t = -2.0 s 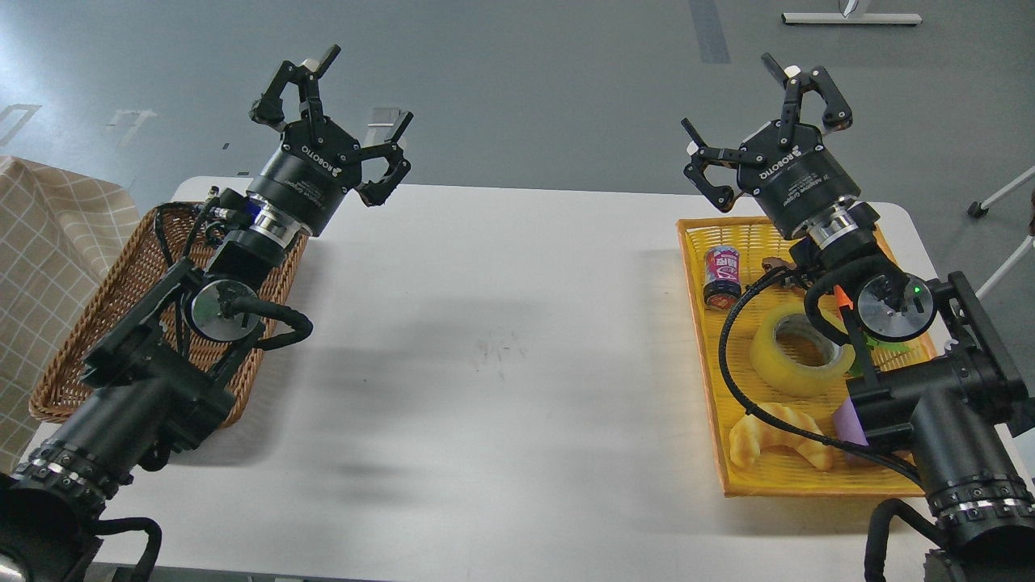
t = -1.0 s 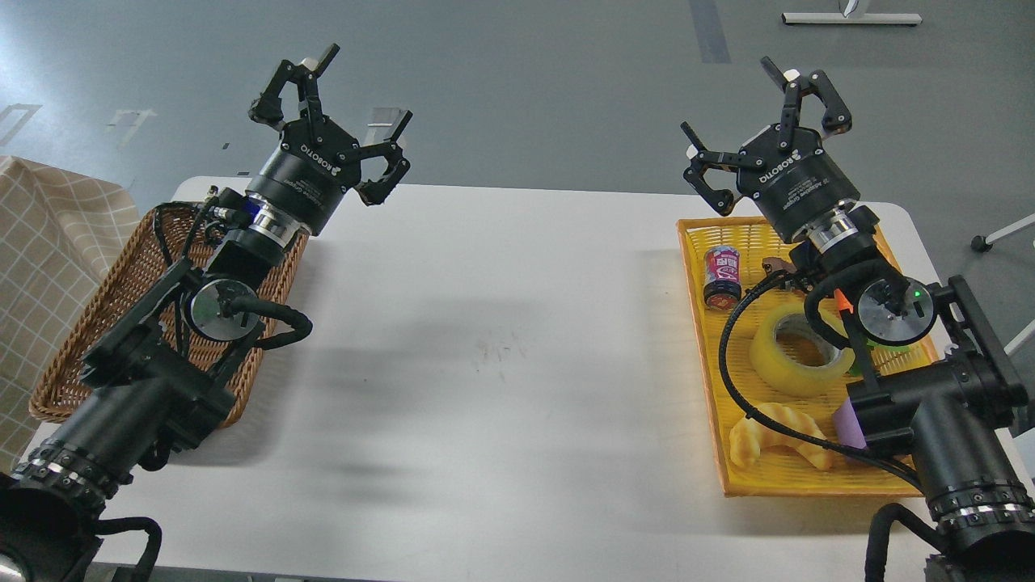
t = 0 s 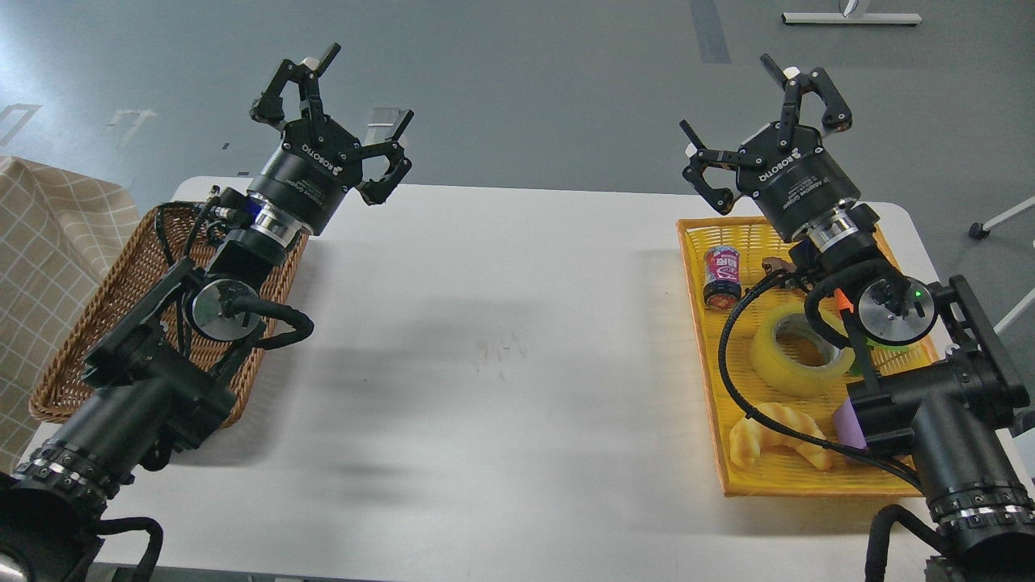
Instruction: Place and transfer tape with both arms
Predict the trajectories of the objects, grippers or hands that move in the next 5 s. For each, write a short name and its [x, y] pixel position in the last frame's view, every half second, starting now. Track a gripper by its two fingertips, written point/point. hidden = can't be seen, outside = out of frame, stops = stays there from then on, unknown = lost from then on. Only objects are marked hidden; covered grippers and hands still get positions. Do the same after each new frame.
robot's right gripper: [765, 58]/[690, 116] [765, 62]/[690, 120] [762, 61]/[687, 119] [748, 57]/[678, 125] [787, 91]/[746, 167] [816, 86]/[825, 150] [865, 125]/[909, 166] [892, 122]/[956, 147] [885, 186]/[955, 202] [880, 254]/[954, 267] [861, 274]/[935, 281]

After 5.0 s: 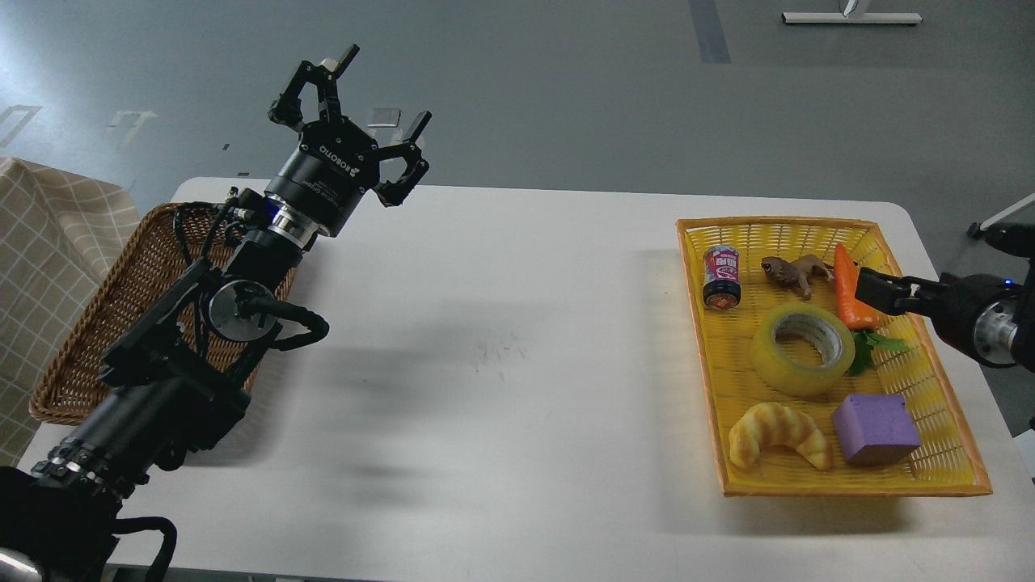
yellow tape roll: [802, 348] [802, 348] [802, 348] [802, 348] [800, 346] [789, 319] [771, 247] [631, 213] [541, 266] [523, 307] [529, 330]
robot's right gripper: [862, 273]/[936, 280] [823, 311]/[884, 311] [810, 323]/[870, 322] [808, 332]/[856, 333] [830, 336]/[830, 336] [818, 316]/[818, 316] [819, 240]/[819, 240] [677, 193]/[677, 193] [567, 250]/[567, 250] [547, 289]/[547, 289] [555, 314]/[555, 314]

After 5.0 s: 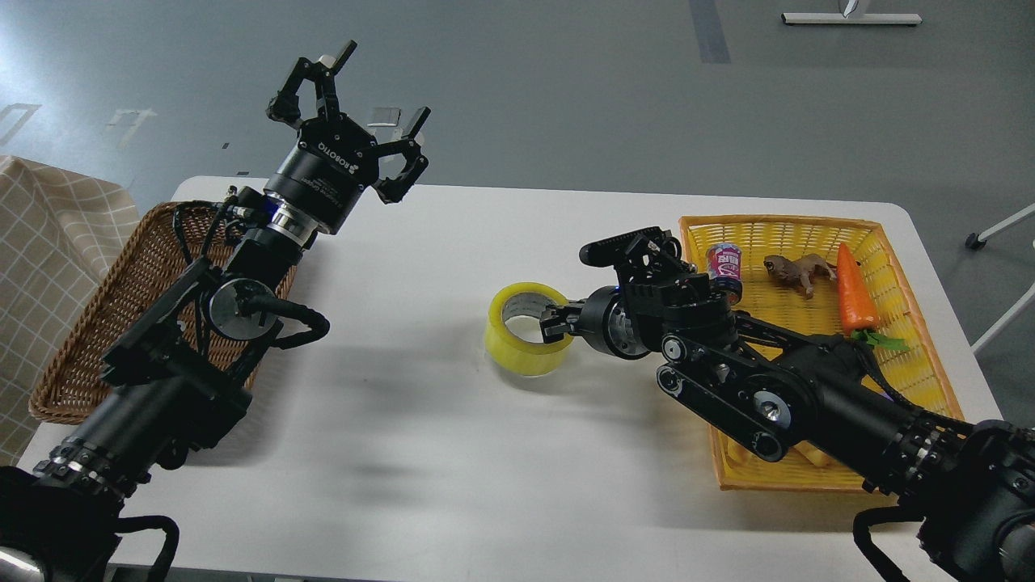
robot's right gripper: [554, 312]/[554, 312] [558, 322]/[558, 322] [547, 327]/[575, 319] [532, 331]/[590, 317] [538, 280]/[597, 274] [626, 181]/[677, 202] [728, 84]/[734, 146] outside/[802, 74] outside/[777, 53] outside/[736, 66] [843, 21]/[749, 82]

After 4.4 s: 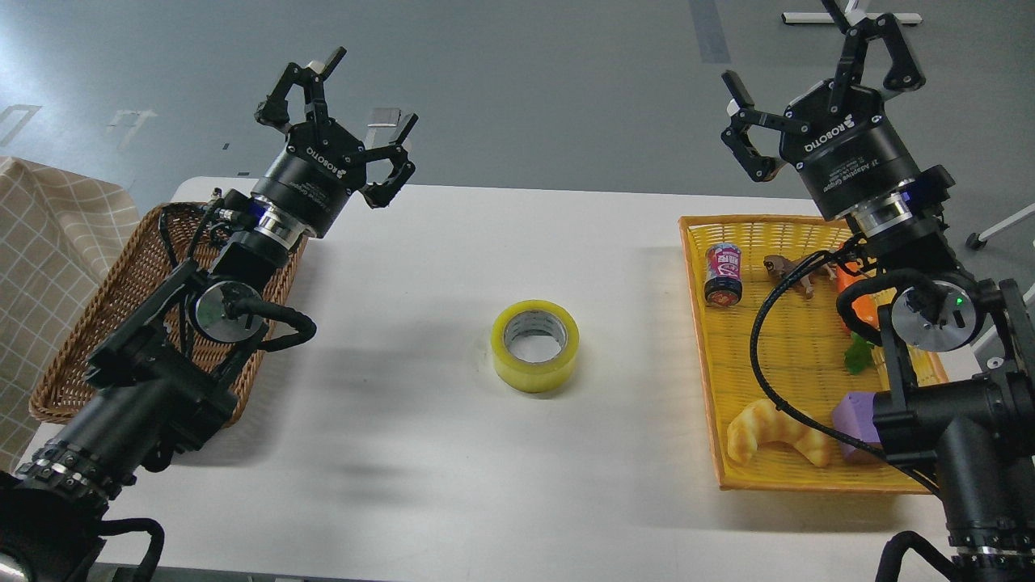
robot's left gripper: [340, 53]/[407, 113] [339, 53]/[406, 112] [345, 48]/[406, 112] [390, 45]/[404, 111] [483, 203]/[442, 206] [483, 270]/[433, 243] [529, 261]/[475, 232] [526, 301]/[473, 271] [540, 317]/[491, 292] [526, 331]/[486, 309] [523, 332]/[523, 332]
robot's right gripper: outside/[735, 66] [843, 18]/[749, 79] [830, 52]/[741, 111] [834, 75]/[747, 131] [865, 89]/[776, 141] [884, 114]/[795, 162] [902, 126]/[811, 171] [904, 126]/[812, 170] [903, 130]/[812, 173] stops

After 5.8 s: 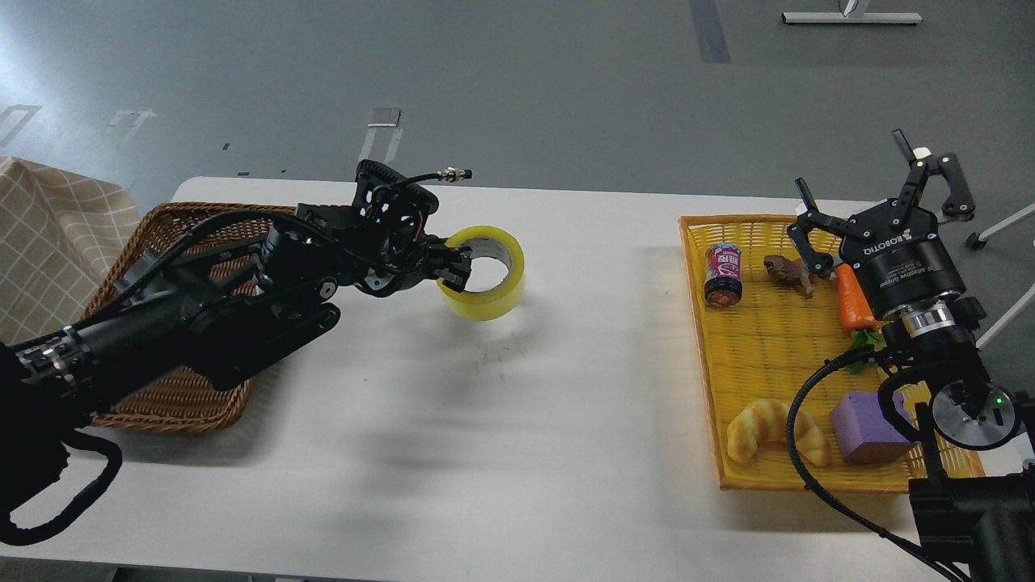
yellow tape roll: [480, 273] [356, 198] [268, 237] [207, 288] [196, 305] [193, 306] [195, 308] stops
robot's left gripper: [465, 253]/[465, 253] [337, 178]/[337, 178] [227, 206]/[227, 206] [179, 276]/[179, 276] [168, 292]/[168, 292] [168, 295]/[160, 293] [188, 298]/[136, 291] [197, 270]/[139, 269] [228, 32]/[195, 71] outside outside
robot's right gripper: [899, 133]/[808, 176] [893, 134]/[803, 176] [880, 134]/[791, 176] [876, 137]/[788, 179] [876, 139]/[788, 181] [876, 140]/[788, 182] [876, 143]/[789, 185] [876, 144]/[788, 186] [878, 136]/[789, 179] [884, 94]/[790, 141] [904, 14]/[803, 74]

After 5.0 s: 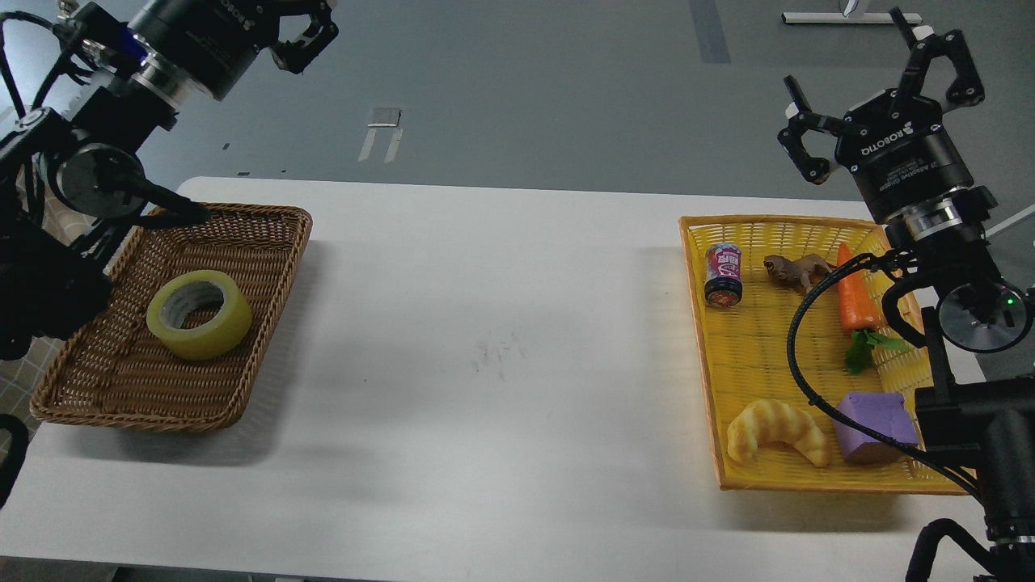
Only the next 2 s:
robot's left gripper: outside outside/[415, 14] [420, 9]/[484, 80] [392, 2]/[459, 71] [383, 3]/[453, 70]
robot's right gripper: [902, 13]/[802, 73] outside/[747, 59] outside/[710, 60] [775, 28]/[702, 93] [773, 34]/[698, 98]

